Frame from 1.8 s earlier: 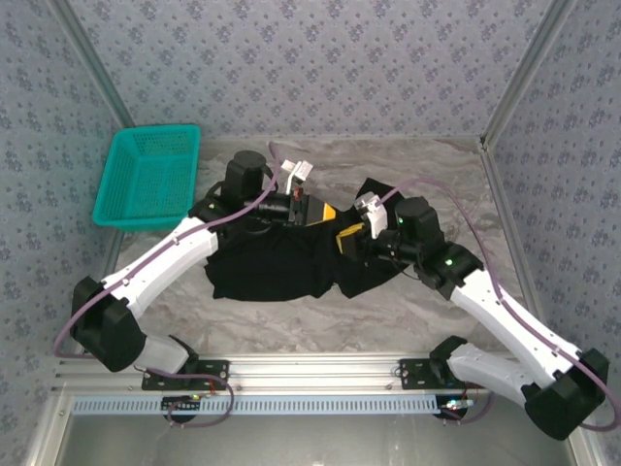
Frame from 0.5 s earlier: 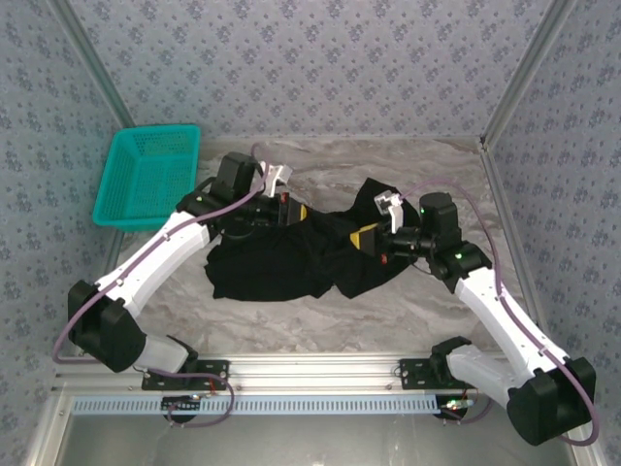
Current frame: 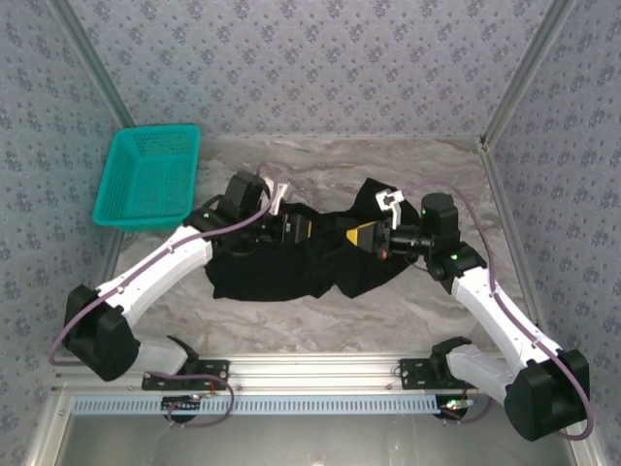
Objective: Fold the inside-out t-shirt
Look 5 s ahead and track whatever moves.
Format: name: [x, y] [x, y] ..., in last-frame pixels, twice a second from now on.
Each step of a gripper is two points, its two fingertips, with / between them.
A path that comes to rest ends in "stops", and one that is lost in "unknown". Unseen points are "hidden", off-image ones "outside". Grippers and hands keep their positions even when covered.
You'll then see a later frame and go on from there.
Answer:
robot's left gripper: [296, 228]/[309, 229] [306, 233]/[327, 237] [312, 225]/[312, 225] [309, 230]/[309, 230] [316, 241]/[316, 241] [316, 245]/[316, 245] [315, 245]/[315, 245] [296, 237]/[303, 239] [292, 246]/[307, 253] [299, 251]/[308, 256] [304, 253]/[305, 253]
robot's right gripper: [348, 234]/[348, 234] [347, 231]/[347, 231] [354, 235]/[354, 235] [364, 238]/[371, 237] [340, 244]/[356, 235] [335, 239]/[344, 234] [344, 233]/[344, 233] stops

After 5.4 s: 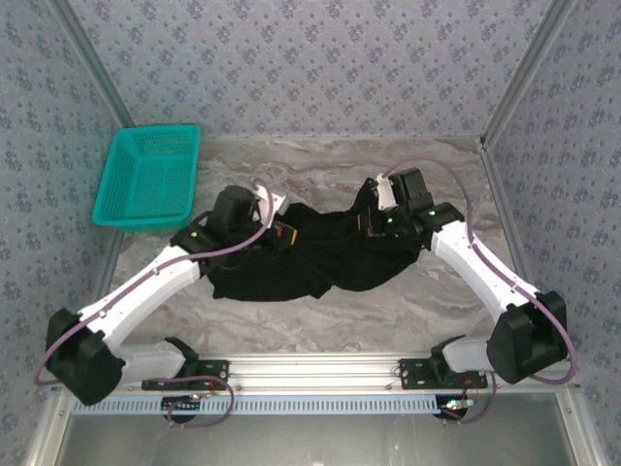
black t-shirt: [310, 246] [311, 244] [310, 244] [313, 247] [313, 248] [313, 248] [314, 248] [315, 247] [315, 247] [316, 241] [315, 224]
robot's left gripper: [295, 233]/[295, 233] [292, 228]/[292, 228] [301, 227]/[301, 227] [303, 238]/[306, 239] [314, 250]/[327, 257] [323, 257]/[336, 263] [334, 249]/[334, 249] [322, 250]/[322, 250] [346, 250]/[346, 250] [349, 212]/[349, 212] [304, 171]/[304, 171]
robot's right gripper: [361, 223]/[361, 223] [376, 205]/[376, 205] [382, 222]/[383, 222] [387, 224]/[388, 224] [382, 231]/[382, 231] [383, 230]/[383, 230] [389, 229]/[389, 229] [395, 230]/[396, 230] [410, 218]/[411, 218] [441, 177]/[442, 177] [403, 152]/[403, 152]

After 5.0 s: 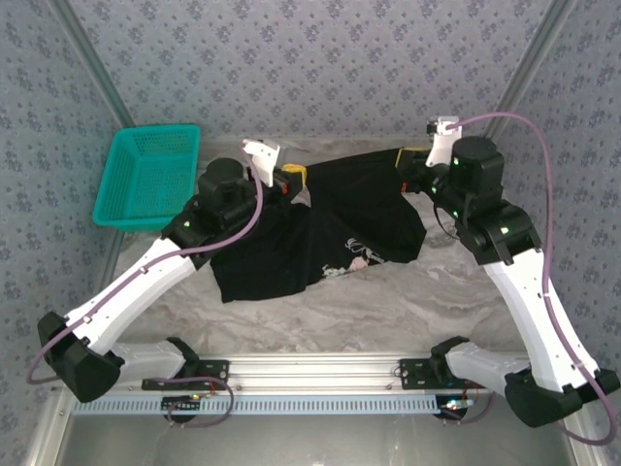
black t-shirt: [315, 224] [315, 233] [314, 241] [313, 243] [313, 244] [313, 244] [313, 244] [323, 239] [334, 235] [340, 236] [332, 257]
robot's left gripper: [304, 171]/[304, 171] [308, 186]/[308, 186] [328, 208]/[334, 210] [247, 240]/[266, 240] [208, 278]/[227, 272] [212, 279]/[219, 276] [213, 275]/[213, 275] [148, 149]/[148, 149] [93, 124]/[93, 124] [193, 107]/[193, 107] [228, 132]/[243, 128]
robot's right gripper: [403, 152]/[404, 152] [399, 162]/[400, 162] [429, 176]/[430, 176] [431, 228]/[432, 228] [421, 220]/[422, 220] [420, 219]/[420, 219] [422, 218]/[422, 218] [532, 105]/[532, 106] outside [529, 36]/[530, 37] [413, 118]/[427, 119]

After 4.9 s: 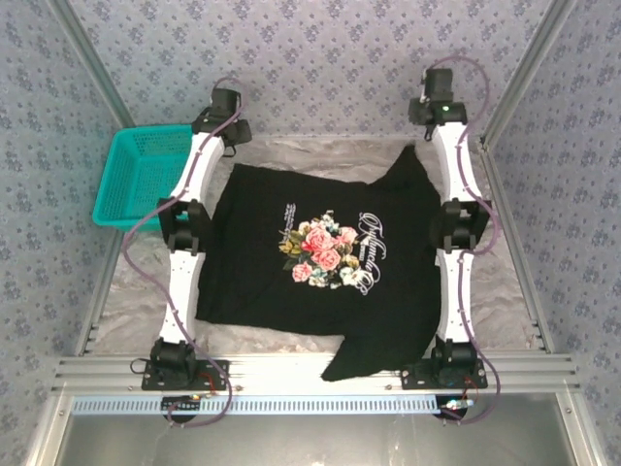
black t-shirt: [333, 257] [330, 254] [331, 254] [346, 243] [347, 241] [347, 241] [351, 241] stops
robot's left gripper: [229, 136]/[242, 132] [237, 158]/[255, 156] [223, 221]/[240, 217] [227, 242]/[245, 239] [220, 240]/[238, 239] [205, 244]/[223, 241] [220, 251]/[242, 247] [212, 284]/[232, 281] [210, 286]/[212, 285] [220, 295]/[237, 290] [224, 300]/[232, 298]
robot's right gripper: [419, 108]/[431, 109] [387, 182]/[406, 183] [397, 254]/[414, 257] [416, 229]/[430, 231] [418, 230]/[430, 232] [434, 234]/[439, 234] [437, 234]/[442, 234] [441, 235]/[444, 235] [451, 236]/[453, 235] [378, 223]/[392, 220] [304, 297]/[319, 283]

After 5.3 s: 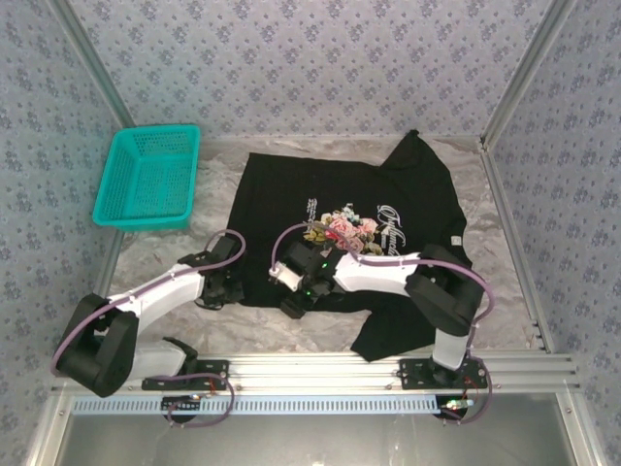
robot's left gripper: [227, 297]/[232, 296] [227, 296]/[230, 295] [223, 295]/[237, 291] [237, 297]/[255, 296] [234, 288]/[235, 288] [227, 287]/[227, 287] [222, 279]/[222, 279] [227, 286]/[227, 286] [226, 294]/[237, 290] [224, 294]/[238, 289] [229, 287]/[240, 284]
robot's right gripper: [289, 309]/[298, 295] [302, 290]/[302, 289] [311, 284]/[312, 284] [312, 285]/[313, 285] [316, 284]/[316, 283] [316, 283]/[317, 282] [307, 285]/[307, 285] [299, 284]/[306, 279] stops

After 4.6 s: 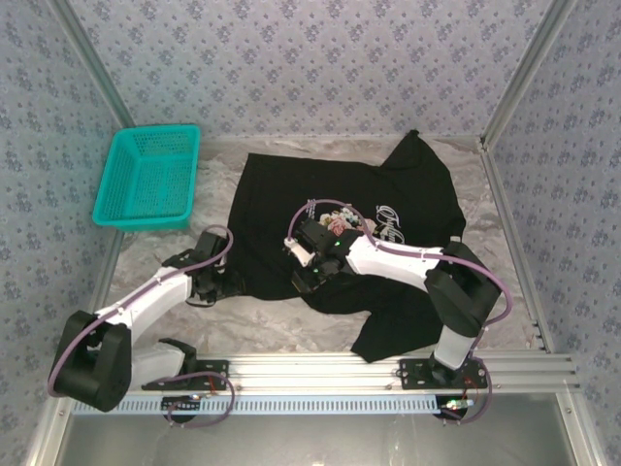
black t-shirt: [355, 240] [355, 240] [355, 240] [355, 240] [355, 240] [355, 240] [351, 214] [312, 206] [337, 223] [340, 230] [332, 234]
robot's left gripper: [225, 293]/[238, 288] [230, 287]/[239, 285] [234, 283]/[234, 283] [232, 281]/[232, 281] [232, 280]/[232, 280] [231, 280]/[231, 280] [213, 248]/[213, 248] [162, 176]/[162, 176] [131, 106]/[131, 106] [213, 132]/[213, 132] [226, 128]/[241, 124]
robot's right gripper: [300, 284]/[305, 280] [301, 284]/[306, 281] [317, 290]/[326, 284] [351, 344]/[370, 331] [352, 354]/[370, 341] [368, 342]/[368, 342] [412, 252]/[413, 252] [492, 164]/[493, 164] [592, 102]/[594, 102] [428, 90]/[430, 89] [378, 154]/[399, 147]

